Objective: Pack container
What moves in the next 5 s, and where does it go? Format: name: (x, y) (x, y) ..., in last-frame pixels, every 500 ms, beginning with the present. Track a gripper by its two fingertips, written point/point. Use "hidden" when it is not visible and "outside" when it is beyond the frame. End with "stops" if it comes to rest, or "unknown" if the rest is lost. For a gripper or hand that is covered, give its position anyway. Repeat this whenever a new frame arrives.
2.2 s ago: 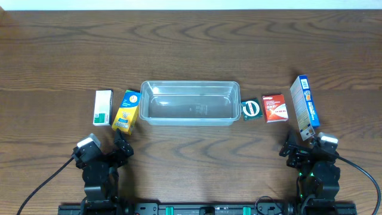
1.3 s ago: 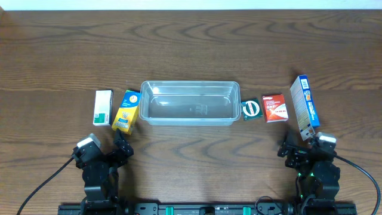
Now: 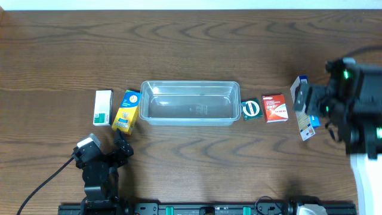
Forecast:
blue Kool Fever box: (305, 107) (305, 107) (305, 107) (305, 107) (304, 107) (304, 107) (298, 92) (270, 81) (230, 76) (212, 85) (208, 100)
robot's right gripper: (298, 88)/(335, 92) (305, 90)/(336, 95) (296, 96)/(319, 100) (297, 97)/(312, 100) (298, 97)/(311, 99) (302, 100)/(310, 101) (300, 85)/(304, 85) (278, 75)/(278, 75) (223, 71)/(223, 71) (202, 86)/(202, 86) (202, 94)/(203, 88)

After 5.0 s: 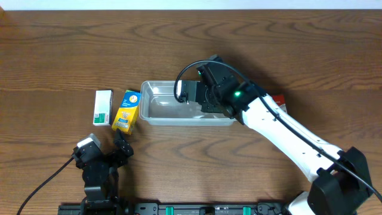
blue Kool Fever box: (208, 100) (204, 109) (204, 108) (204, 108) (206, 109) (209, 110) (210, 110) stops
clear plastic container: (190, 103) (190, 105) (190, 105) (190, 105) (191, 106) (194, 107) (196, 107) stops
robot's right gripper: (202, 94)/(203, 88) (205, 87)/(206, 79) (196, 100)/(197, 94) (169, 87)/(169, 87) (168, 103)/(169, 102) (178, 107)/(178, 107) (172, 92)/(176, 88) (234, 76)/(252, 74) (266, 104)/(285, 109) (266, 108)/(286, 110) (265, 107)/(287, 108)

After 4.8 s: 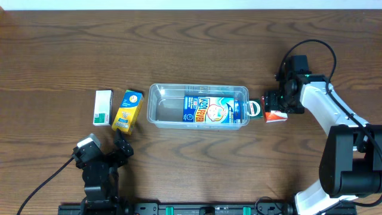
red and white box: (275, 108) (275, 108) (277, 108) (280, 105) (267, 94) (235, 90) (212, 101) (190, 112) stops
robot's right gripper: (266, 107)/(287, 108) (263, 109)/(289, 109) (267, 109)/(289, 110) (270, 110)/(287, 110) (266, 92)/(284, 90) (211, 101)/(227, 83) (175, 104)/(183, 80) (197, 96)/(203, 89) (205, 107)/(206, 107) (192, 103)/(192, 103) (206, 105)/(206, 105)

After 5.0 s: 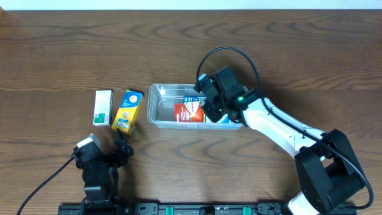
red and white box: (188, 112) (168, 113) (169, 115) (169, 115) (169, 115) (167, 115) stops
small dark green box: hidden hidden hidden hidden (253, 109) (252, 109) (251, 109) (263, 108) (265, 108) stops
clear plastic container: (198, 106) (198, 111) (198, 111) (198, 111) (197, 111) (195, 111) stops
robot's right gripper: (206, 105)/(206, 105) (191, 113)/(191, 113) (191, 107)/(192, 106) (235, 90)/(252, 84) (254, 103)/(273, 105) (246, 108)/(267, 111) (246, 110)/(267, 112) (263, 108)/(283, 112) (258, 101)/(283, 101) (253, 111)/(280, 109) (258, 110)/(279, 109)

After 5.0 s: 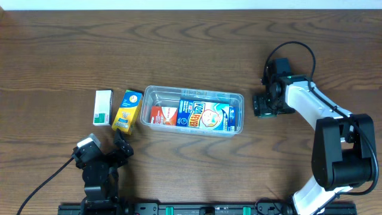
small dark green box: (267, 107) (269, 107) (272, 110) hidden hidden hidden (164, 112) stops
robot's left gripper: (91, 143)/(118, 130) (91, 143)/(118, 130) (91, 143)/(118, 130) (91, 143)/(118, 130) (91, 143)/(118, 130) (91, 143)/(118, 130) (91, 143)/(118, 130) (91, 143)/(118, 130) (91, 143)/(118, 130) (91, 142)/(118, 129) (81, 133)/(110, 118)
robot's right gripper: (258, 110)/(279, 109) (262, 110)/(277, 109) (264, 111)/(280, 110) (244, 92)/(261, 86) (185, 91)/(198, 77) (165, 110)/(172, 94) (157, 115)/(163, 95) (156, 113)/(167, 86) (235, 78)/(267, 72) (286, 81)/(314, 92) (285, 81)/(313, 93)

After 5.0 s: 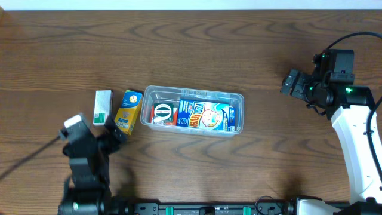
robot's left gripper: (81, 133)/(110, 118) (67, 105)/(98, 92) (78, 107)/(108, 101) (81, 101)/(109, 101) (86, 102)/(112, 104) (89, 102)/(109, 104) (84, 98)/(106, 100) (88, 102)/(112, 104) (88, 106)/(109, 107) (92, 106)/(107, 106) (92, 105)/(104, 105)

